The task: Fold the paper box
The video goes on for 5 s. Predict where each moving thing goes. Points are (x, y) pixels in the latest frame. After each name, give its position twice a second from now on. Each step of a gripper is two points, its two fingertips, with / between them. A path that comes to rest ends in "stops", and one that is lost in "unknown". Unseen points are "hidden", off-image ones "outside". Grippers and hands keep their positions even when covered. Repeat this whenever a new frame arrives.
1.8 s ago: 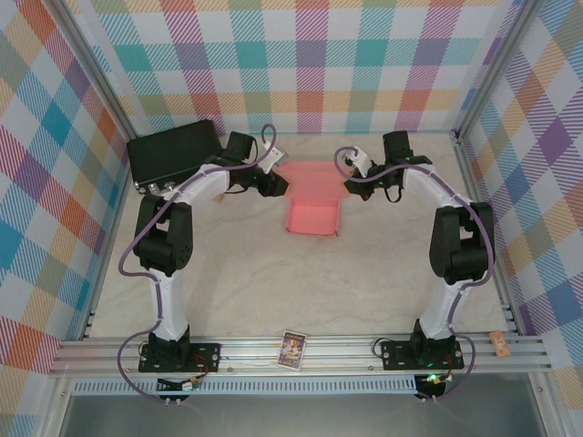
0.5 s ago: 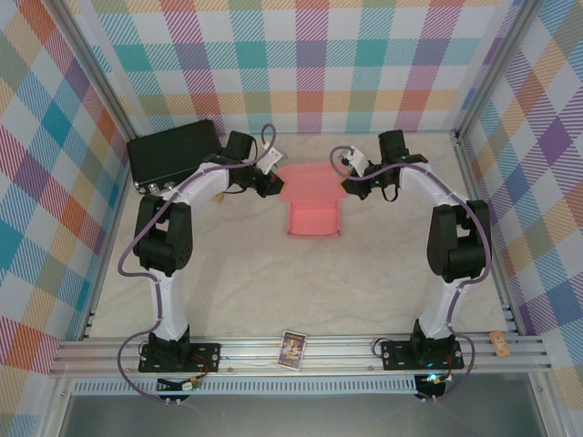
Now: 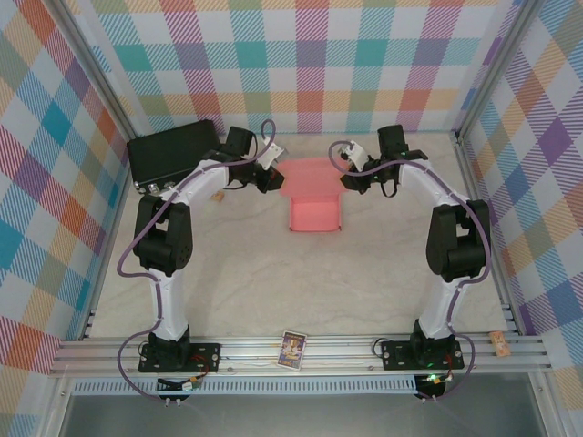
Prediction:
robot's left gripper: (283, 181)/(283, 181) (285, 177)/(285, 177) (288, 172)/(288, 173) (288, 172)/(288, 172) (290, 173)/(291, 173) (290, 172)/(291, 172) (290, 173)/(290, 173) (292, 176)/(292, 176) (292, 180)/(292, 180) (290, 184)/(290, 184) (285, 192)/(286, 192)
robot's right gripper: (339, 181)/(341, 178) (341, 181)/(341, 180) (343, 176)/(344, 176) (340, 175)/(341, 175) (340, 179)/(340, 179) (339, 177)/(340, 177) (338, 177)/(339, 177) (339, 184)/(340, 184) (339, 188)/(339, 188) (334, 191)/(342, 190) (331, 203)/(348, 199)

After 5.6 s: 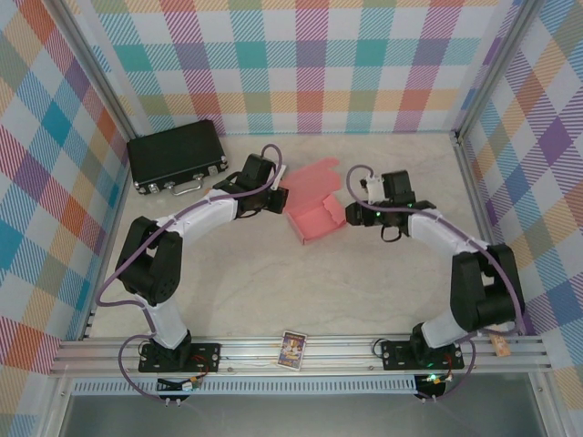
robot's right gripper: (348, 214)/(360, 212) (343, 212)/(353, 209) (344, 215)/(351, 212) (346, 216)/(350, 215) (348, 218)/(350, 217) (350, 217)/(351, 216) (352, 216)/(353, 215) (351, 214)/(353, 213) (350, 218)/(356, 214) (346, 214)/(356, 211) (343, 204)/(351, 201)

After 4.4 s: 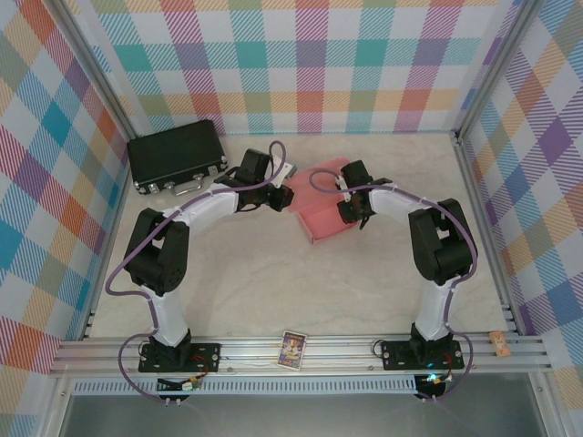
robot's left gripper: (290, 197)/(290, 197) (290, 197)/(290, 197) (291, 197)/(291, 197) (291, 197)/(291, 197) (291, 196)/(291, 196) (291, 196)/(292, 196) (291, 198)/(291, 198) (293, 196)/(293, 196) (296, 192)/(297, 192) (302, 188)/(302, 188) (303, 186)/(303, 187)
robot's right gripper: (347, 215)/(356, 212) (344, 205)/(353, 202) (347, 206)/(349, 206) (348, 207)/(349, 206) (348, 205)/(349, 205) (350, 207)/(354, 205) (348, 211)/(360, 206) (346, 205)/(363, 202) (355, 201)/(373, 199) (362, 197)/(374, 191) (360, 192)/(368, 185)

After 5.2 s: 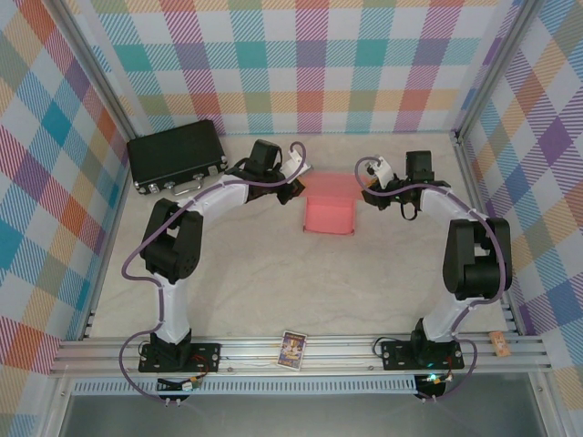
pink paper box: (330, 201) (329, 201) (326, 201) (322, 198) stops
robot's right gripper: (361, 192)/(364, 190) (361, 192)/(361, 191) (358, 192)/(359, 192) (352, 189)/(353, 189) (352, 186)/(353, 186) (348, 184)/(349, 184) (347, 184)/(347, 184) (345, 181)/(345, 181) (344, 182)/(344, 182) (344, 183)/(344, 183) (345, 188)/(345, 188)

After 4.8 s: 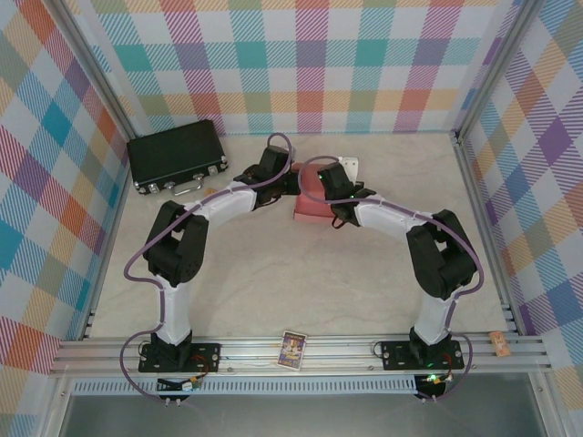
pink paper box: (320, 194) (322, 196) (322, 196) (322, 196) (322, 198) (321, 201) (321, 205) (320, 207) (320, 209) stops
robot's left gripper: (298, 181)/(298, 181) (300, 182)/(301, 182) (300, 181)/(302, 181) (302, 182)/(302, 182) (303, 189)/(303, 189) (301, 194)/(301, 194) (297, 193)/(297, 193) (297, 193)/(297, 193) (296, 197)/(296, 197) (296, 197)/(297, 197) (297, 202)/(298, 202)
robot's right gripper: (344, 186)/(345, 186) (346, 188)/(347, 189) (346, 189)/(346, 189) (347, 190)/(348, 190) (348, 196)/(349, 196) (346, 197)/(347, 197) (343, 194)/(343, 194) (341, 198)/(342, 198) (341, 201)/(341, 202) (341, 204)/(341, 204) (342, 207)/(342, 207)

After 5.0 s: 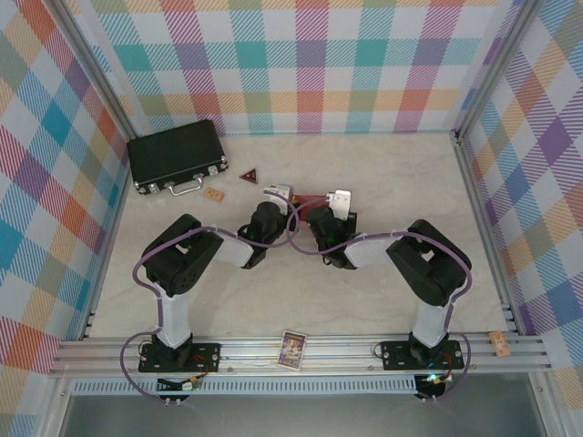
robot's left gripper: (297, 202)/(298, 202) (298, 208)/(301, 209) (298, 215)/(304, 218) (301, 217)/(307, 220) (298, 214)/(306, 217) (294, 221)/(305, 228) (276, 221)/(290, 231) (262, 187)/(280, 191) (285, 179)/(301, 181) (294, 203)/(305, 203) (293, 218)/(302, 218)
robot's right gripper: (342, 207)/(342, 207) (336, 214)/(343, 214) (333, 219)/(344, 219) (333, 223)/(346, 223) (336, 227)/(351, 226) (337, 239)/(353, 237) (345, 246)/(363, 242) (373, 217)/(393, 217) (354, 190)/(371, 190) (346, 205)/(358, 206) (345, 219)/(354, 221)

